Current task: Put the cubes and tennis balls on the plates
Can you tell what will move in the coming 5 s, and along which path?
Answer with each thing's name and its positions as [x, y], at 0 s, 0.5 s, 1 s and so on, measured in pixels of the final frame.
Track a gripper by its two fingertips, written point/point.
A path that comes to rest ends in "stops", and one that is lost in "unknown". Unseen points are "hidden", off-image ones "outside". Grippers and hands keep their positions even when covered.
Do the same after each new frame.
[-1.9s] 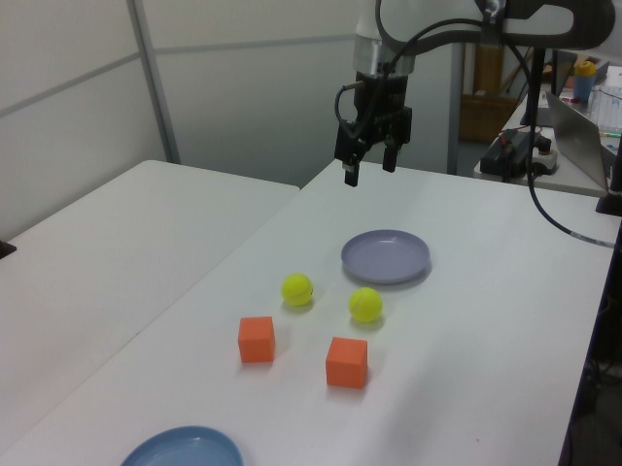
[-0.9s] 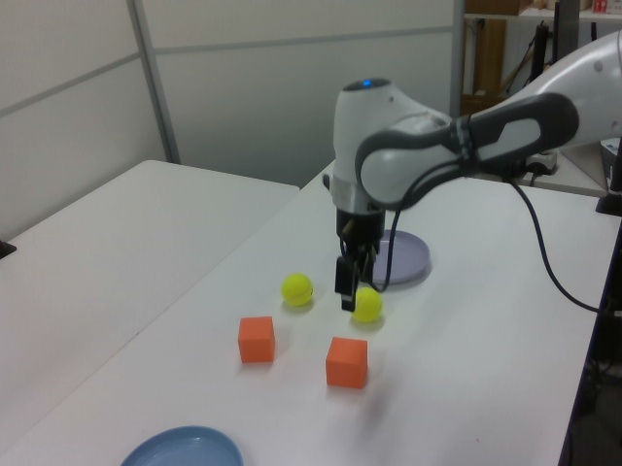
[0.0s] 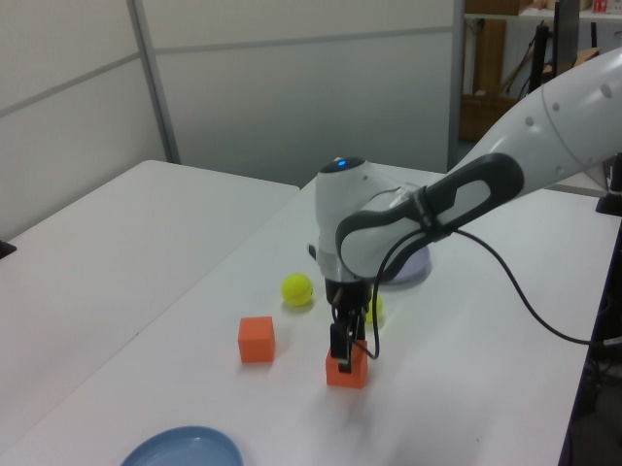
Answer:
orange cube: [347, 362] [345, 365] [325, 366] [252, 375] [201, 420] [183, 456] [179, 464] stops
gripper: [358, 339]/[345, 368] [355, 350]/[343, 381] [339, 346]/[329, 367] [260, 339]/[245, 359] [202, 417]/[184, 444] [190, 442]/outside [180, 423]/[142, 462] [204, 333]/[169, 362] [256, 291]/[239, 320] [267, 288]/[255, 316] [272, 311]/[262, 340]

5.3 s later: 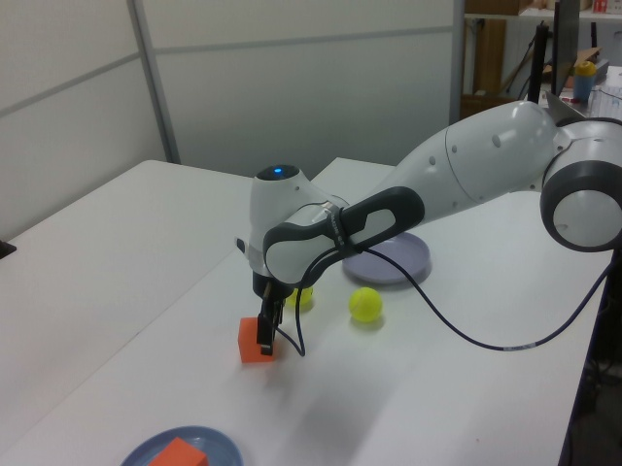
orange cube: [257, 340] [251, 344] [243, 346] [217, 355] [180, 413] [175, 436] [177, 440] stops
gripper: [277, 323]/[267, 353] [263, 332]/[254, 359] [254, 335]/[247, 357] [224, 334]/[213, 356] [189, 398]/[174, 426] [184, 422]/[169, 453] [182, 398]/[156, 443] [255, 285]/[220, 317] [351, 258]/[316, 282] [383, 256]/[348, 272] [386, 278]/[352, 294]

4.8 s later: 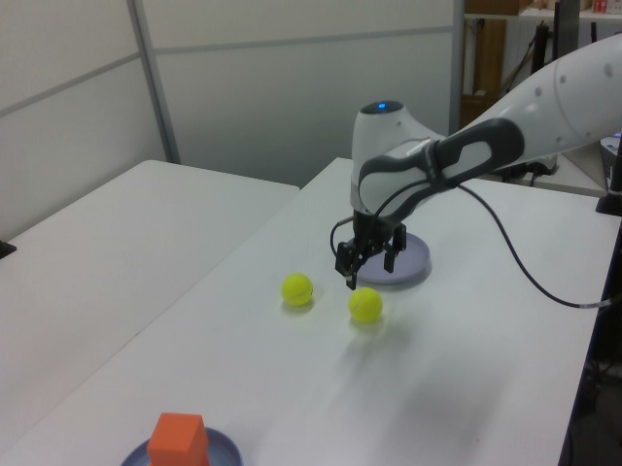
yellow tennis ball: [365, 305] [369, 303] [365, 299] [374, 264] [386, 253] [382, 255] stops
yellow tennis ball: [297, 289] [297, 289] [297, 289] [297, 289] [297, 289] [297, 289] [297, 289] [297, 290] [296, 287] [304, 259] [360, 227]
gripper: [387, 270]/[352, 286] [388, 290]/[355, 307] [377, 303]/[353, 314] [383, 248]/[358, 255] [400, 259]/[375, 266] [398, 227]/[364, 235] [346, 238]/[313, 245] [313, 276]/[281, 287] [306, 289]/[283, 298] [314, 257]/[291, 264] [373, 225]/[349, 230]

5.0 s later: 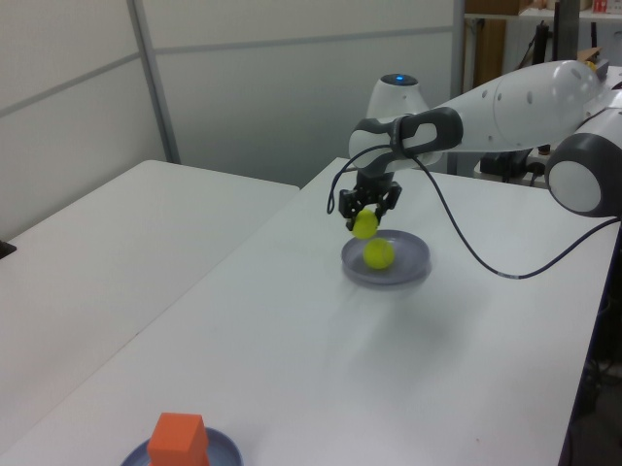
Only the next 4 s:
yellow tennis ball: [363, 224] [387, 231] stops
gripper: [376, 224]/[351, 229] [399, 233]/[375, 238] [403, 229]/[370, 237] [399, 187]/[365, 193] [382, 168]/[347, 176] stops

